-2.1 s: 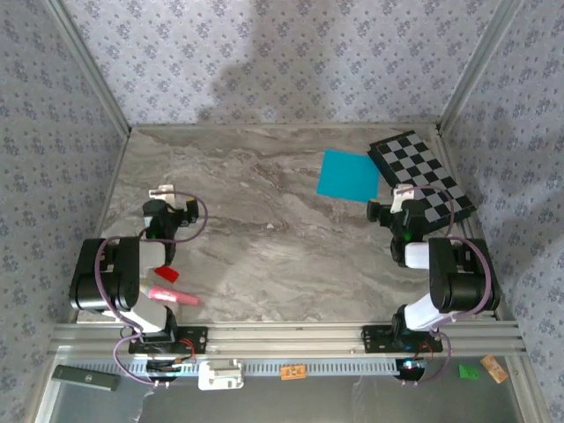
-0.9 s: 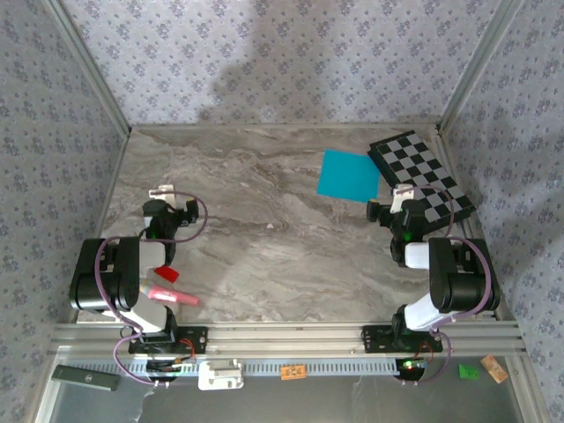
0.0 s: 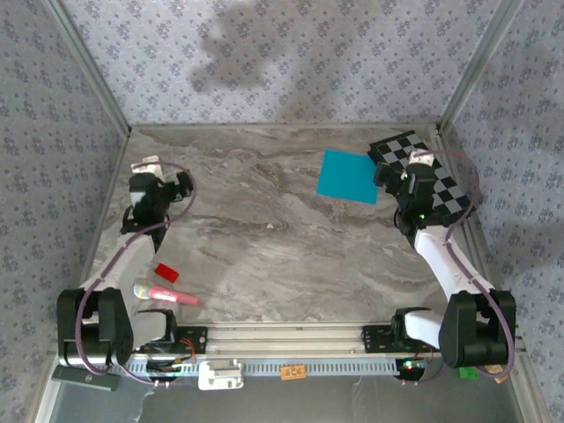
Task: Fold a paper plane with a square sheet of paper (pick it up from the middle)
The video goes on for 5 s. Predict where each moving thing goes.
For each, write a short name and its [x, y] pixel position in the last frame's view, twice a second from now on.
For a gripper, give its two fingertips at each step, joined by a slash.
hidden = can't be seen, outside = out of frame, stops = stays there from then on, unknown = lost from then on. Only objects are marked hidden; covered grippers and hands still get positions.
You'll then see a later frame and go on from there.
teal paper sheet: [348, 176] [348, 176] [348, 176] [316, 187] [278, 217] [276, 220] [276, 220] [276, 220] [276, 220] [277, 220] [293, 203]
robot's left gripper: [150, 179]/[182, 172] [175, 184]/[201, 171] [190, 188]/[214, 175] [193, 192]/[216, 178] [192, 195]/[216, 181] [235, 202]/[264, 198] [262, 211]/[286, 214] [263, 219]/[286, 223] [263, 219]/[285, 223] [267, 219]/[281, 222] [287, 203]/[292, 201]
robot's right gripper: [386, 166]/[418, 175] [340, 162]/[367, 170] [340, 164]/[364, 174] [307, 175]/[330, 186] [269, 202]/[292, 216] [310, 171]/[335, 185] [337, 184]/[362, 198] [336, 185]/[360, 199] [337, 185]/[360, 199] [337, 185]/[360, 199] [337, 182]/[354, 195]

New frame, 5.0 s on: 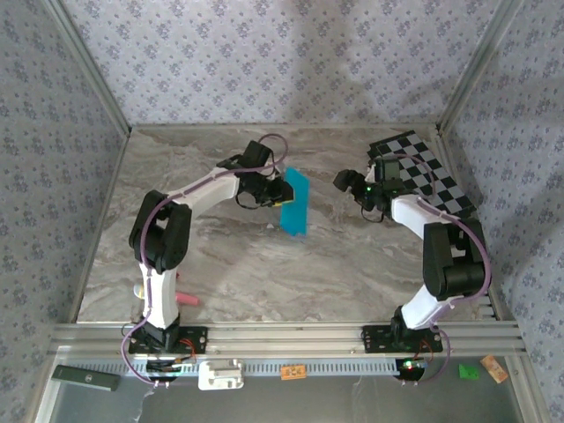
teal paper sheet: [294, 202] [295, 207] [289, 212] [284, 213] [283, 214] [279, 216] stops
robot's left gripper: [288, 202]/[293, 200] [285, 210]/[290, 207] [278, 216]/[285, 212] [264, 219]/[283, 212] [266, 219]/[282, 215] [265, 220]/[276, 218] stops
robot's right gripper: [336, 181]/[353, 195] [308, 203]/[313, 207] [300, 218]/[303, 219] [296, 219]/[299, 220] [296, 216]/[299, 218] [309, 207]/[313, 210] [309, 208]/[313, 210] [307, 208]/[311, 211] [300, 214]/[304, 217] [295, 213]/[299, 215] [288, 213]/[291, 214]

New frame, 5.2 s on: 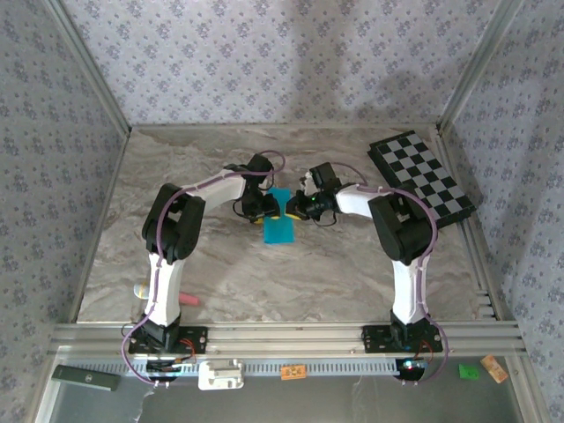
robot's left gripper: [265, 222]/[275, 219] [265, 222]/[275, 219] [257, 202]/[268, 198] [278, 208]/[280, 207] [275, 221]/[277, 220] [272, 222]/[274, 221] [256, 212]/[257, 212] [272, 216]/[273, 215] [259, 207]/[260, 207] [278, 207]/[279, 206] [259, 199]/[259, 199]
robot's right gripper: [286, 213]/[287, 213] [287, 217]/[288, 217] [288, 217]/[289, 217] [289, 217]/[289, 218] [289, 218]/[289, 218] [289, 218]/[290, 218] [292, 217]/[292, 217] [293, 217]/[293, 217] [296, 217]/[296, 217] stops

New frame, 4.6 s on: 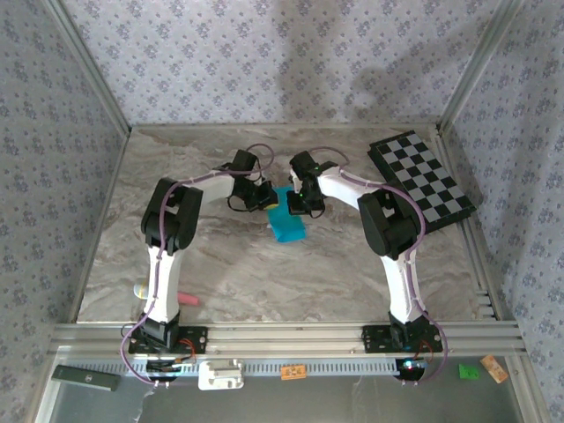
robot's left gripper: [276, 205]/[276, 204] [259, 201]/[260, 200] [281, 204]/[282, 203] [267, 208]/[268, 207] [278, 198]/[279, 198] [265, 194]/[266, 194] [252, 190]/[253, 189] [279, 211]/[280, 210] [280, 225]/[280, 224] [268, 232]/[269, 232] [284, 229]/[285, 228]

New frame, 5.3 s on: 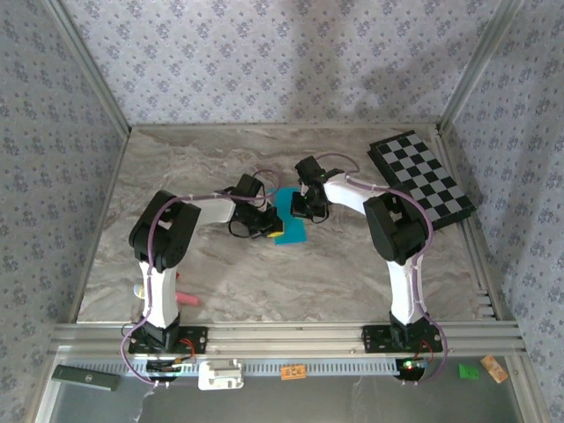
robot's left gripper: [282, 234]/[282, 234] [269, 246]/[269, 246] [283, 236]/[283, 236] [272, 252]/[273, 251] [269, 216]/[275, 212] [271, 212]/[275, 210] [270, 214]/[273, 211] [270, 214]/[273, 211] [270, 214]/[273, 211] [272, 204]/[277, 201] [272, 208]/[274, 207]
robot's right gripper: [299, 219]/[299, 219] [298, 220]/[298, 220] [298, 220]/[298, 220] [297, 219]/[297, 219] [294, 211]/[301, 213] [307, 224]/[316, 230] [296, 234]/[306, 239] [293, 232]/[299, 236] [298, 234]/[299, 234] [300, 236]/[301, 236] [289, 229]/[290, 229]

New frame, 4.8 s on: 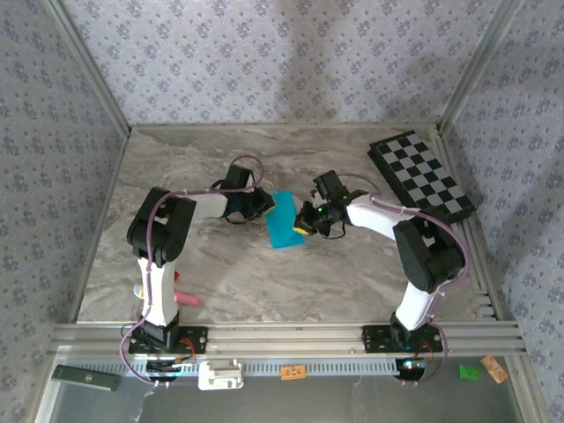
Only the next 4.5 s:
robot's left gripper: [271, 208]/[274, 206] [272, 208]/[274, 207] [272, 208]/[274, 207] [272, 208]/[274, 207] [273, 208]/[274, 207] [272, 208]/[274, 207] [272, 208]/[274, 207] [272, 208]/[274, 207] [267, 203]/[271, 199] [254, 194]/[258, 190]
robot's right gripper: [295, 228]/[295, 228] [284, 228]/[284, 228] [281, 226]/[281, 226] [279, 224]/[279, 224] [278, 221]/[278, 222] [279, 221]/[279, 221] [280, 221]/[280, 221] [280, 221]/[280, 221] [277, 219]/[281, 222] [274, 217]/[281, 222]

